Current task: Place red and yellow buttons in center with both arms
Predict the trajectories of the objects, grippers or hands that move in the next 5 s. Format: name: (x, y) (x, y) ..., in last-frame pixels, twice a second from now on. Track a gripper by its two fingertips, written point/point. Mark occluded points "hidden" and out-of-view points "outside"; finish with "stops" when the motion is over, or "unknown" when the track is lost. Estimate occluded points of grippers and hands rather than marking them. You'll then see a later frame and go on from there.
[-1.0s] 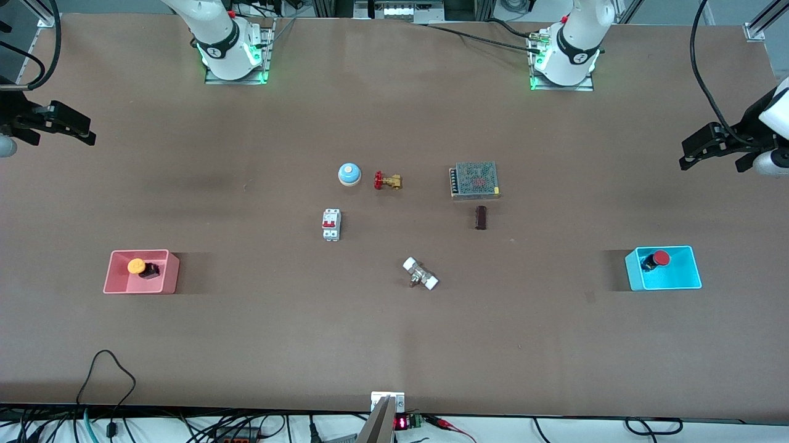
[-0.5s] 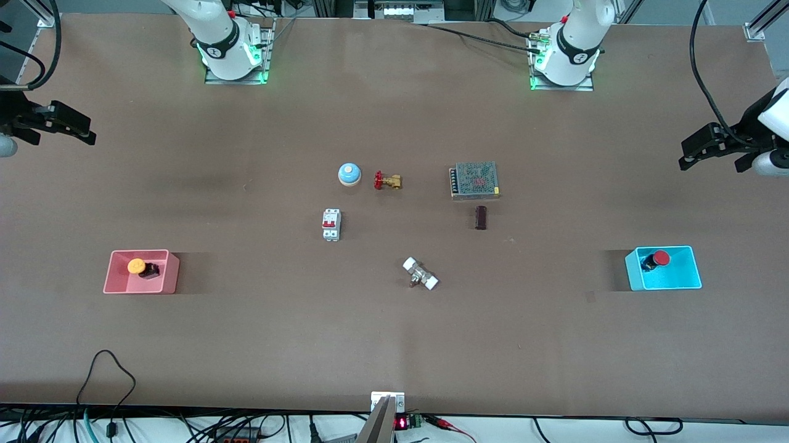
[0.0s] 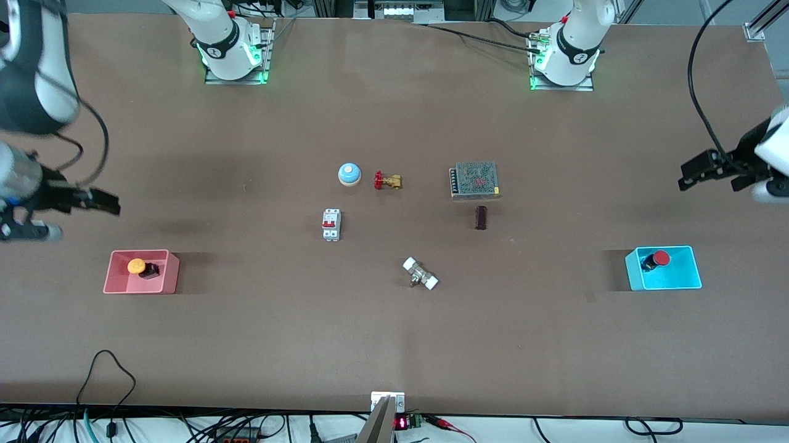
yellow push button: (143, 268) (143, 268) (143, 268) (143, 268) (143, 268) (143, 268) (143, 268) (143, 268) (142, 265) (141, 262) (195, 254)
red push button: (656, 261) (656, 261) (656, 261) (656, 261) (656, 261) (656, 261) (670, 262) (686, 263) (637, 261) (581, 258) (545, 256)
robot's left gripper: (682, 186)/(730, 187) (682, 220)/(727, 221) (688, 246)/(730, 245) (658, 261)/(694, 260) (649, 265)/(683, 264) (646, 260)/(674, 259) (651, 261)/(666, 260) (677, 263)/(692, 263) (637, 259)/(652, 259) (570, 255)/(584, 254) (536, 256)/(549, 255)
robot's right gripper: (71, 209)/(115, 211) (105, 253)/(144, 253) (114, 269)/(150, 268) (121, 268)/(157, 267) (119, 272)/(154, 271) (119, 272)/(154, 271) (119, 272)/(154, 271) (122, 272)/(154, 271) (133, 272)/(148, 272) (119, 271)/(135, 270) (190, 258)/(207, 257)

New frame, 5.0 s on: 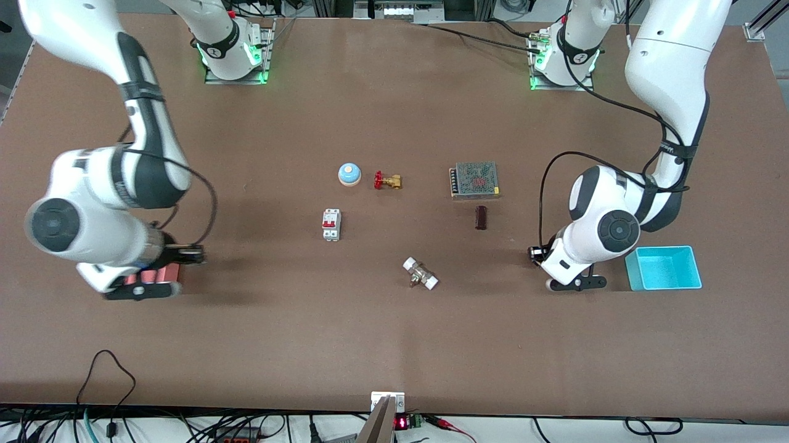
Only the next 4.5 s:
yellow push button: (191, 255) (249, 247) (286, 243) (293, 244) stops
robot's left gripper: (537, 256)/(550, 255) (534, 260)/(557, 257) (568, 273)/(604, 267) (604, 264)/(643, 258) (656, 222)/(703, 220) (683, 182)/(734, 180) (681, 170)/(732, 169) (685, 167)/(737, 166) stops
robot's right gripper: (182, 260)/(198, 259) (251, 245)/(266, 245) (280, 247)/(294, 248) (288, 250)/(302, 251) (276, 249)/(309, 255) (229, 232)/(268, 241) (147, 217)/(190, 222) (53, 167)/(103, 166) (57, 151)/(105, 150) (50, 136)/(99, 136)

